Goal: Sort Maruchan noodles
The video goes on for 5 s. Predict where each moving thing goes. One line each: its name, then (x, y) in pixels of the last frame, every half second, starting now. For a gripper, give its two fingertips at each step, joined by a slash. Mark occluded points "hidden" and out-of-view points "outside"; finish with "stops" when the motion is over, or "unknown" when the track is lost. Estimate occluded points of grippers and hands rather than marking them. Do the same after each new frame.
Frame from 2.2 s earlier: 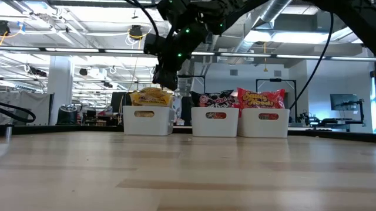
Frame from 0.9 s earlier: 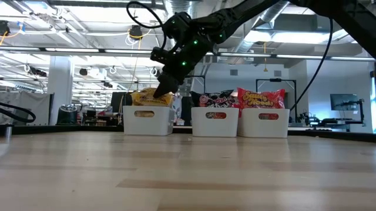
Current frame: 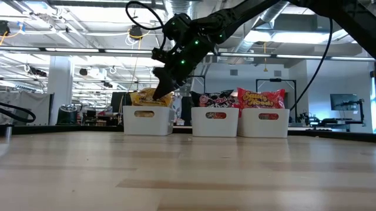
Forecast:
yellow Maruchan noodle packet: (151, 102) (147, 100) (149, 101) (150, 101) (149, 102) (149, 102) (150, 103) (150, 104) (150, 104) (148, 108) (148, 110)
robot's right gripper: (153, 97)/(154, 97) (151, 108)/(151, 108) (152, 99)/(153, 99) (134, 96)/(134, 96) (138, 104)/(139, 104) (133, 101)/(134, 101) (142, 101)/(142, 102) (139, 106)/(140, 106) (134, 85)/(135, 85) (151, 95)/(152, 95) (148, 106)/(149, 107)

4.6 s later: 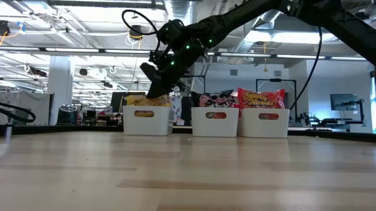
robot's left gripper: outside outside outside outside outside (56, 4)/(56, 4) (51, 19)/(51, 19) (47, 26)/(47, 26) (63, 34)/(63, 34) (80, 43)/(80, 43) (88, 48)/(88, 48)
robot's right gripper: (149, 100)/(150, 100) (148, 106)/(149, 106) (150, 90)/(150, 90) (167, 38)/(168, 38) (195, 3)/(195, 4) outside/(225, 0) outside (279, 5)/(278, 7) (295, 21)/(294, 23) (294, 49)/(293, 50) (294, 72)/(293, 73)

